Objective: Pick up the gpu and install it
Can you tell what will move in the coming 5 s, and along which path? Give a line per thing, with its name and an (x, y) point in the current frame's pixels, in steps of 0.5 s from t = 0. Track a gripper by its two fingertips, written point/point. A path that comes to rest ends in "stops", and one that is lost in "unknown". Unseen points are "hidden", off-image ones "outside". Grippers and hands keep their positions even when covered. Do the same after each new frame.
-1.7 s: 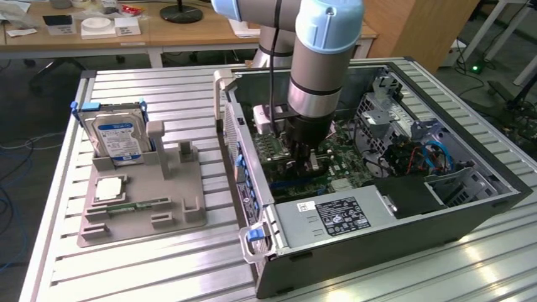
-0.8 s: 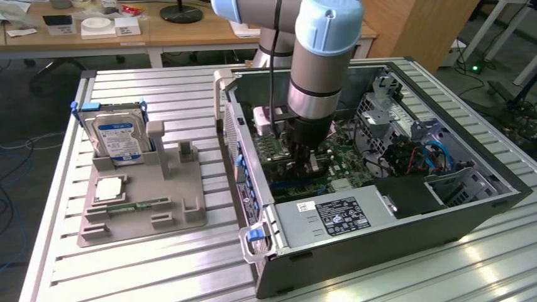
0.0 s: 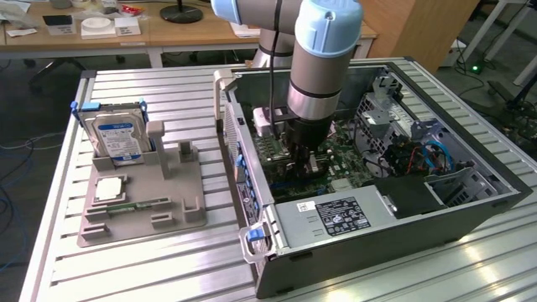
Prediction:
gripper: (294, 173)/(296, 180) (294, 173)/(296, 180) (293, 175)/(296, 182) (293, 175)/(295, 182) (293, 175)/(295, 182) (293, 171)/(297, 181) (295, 166)/(299, 176) (297, 162)/(301, 172) stops

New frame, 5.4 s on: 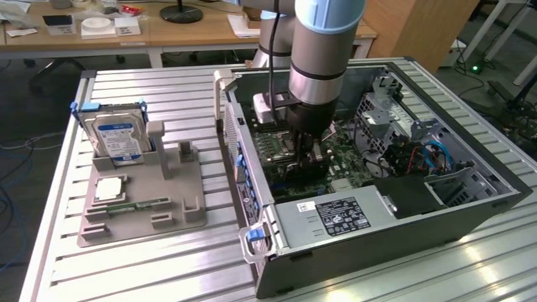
gripper: (297, 165)/(300, 172) (297, 166)/(299, 172) (297, 166)/(299, 173) (296, 164)/(300, 173) (298, 161)/(301, 169) (299, 156)/(303, 165) (300, 158)/(302, 163) stops

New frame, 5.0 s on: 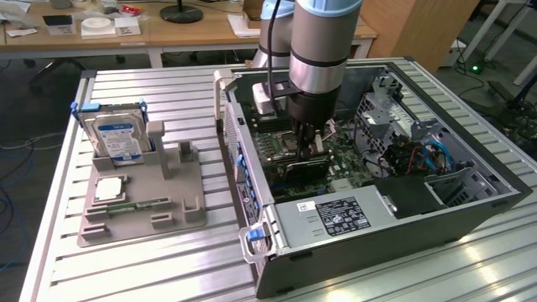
gripper: (301, 160)/(301, 161) (299, 161)/(300, 161) (295, 162)/(295, 162) (291, 162)/(291, 162) (290, 159)/(290, 159) (286, 159)/(286, 159) (279, 160)/(279, 160) (274, 160)/(274, 160) (271, 158)/(271, 158) (267, 158)/(267, 158) (262, 158)/(262, 159)

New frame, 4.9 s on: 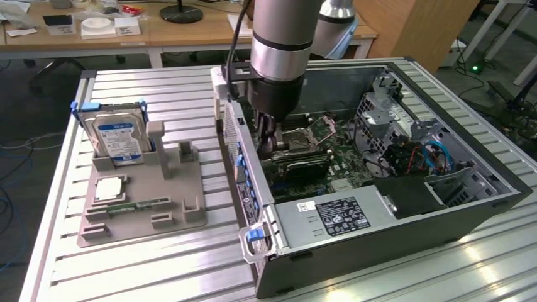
gripper: (263, 158)/(263, 158) (261, 159)/(261, 159) (260, 160)/(260, 160) (260, 162)/(260, 162) (261, 163)/(261, 163) (267, 162)/(267, 162) (271, 162)/(271, 162) (270, 164)/(270, 164) (270, 166)/(270, 167) stops

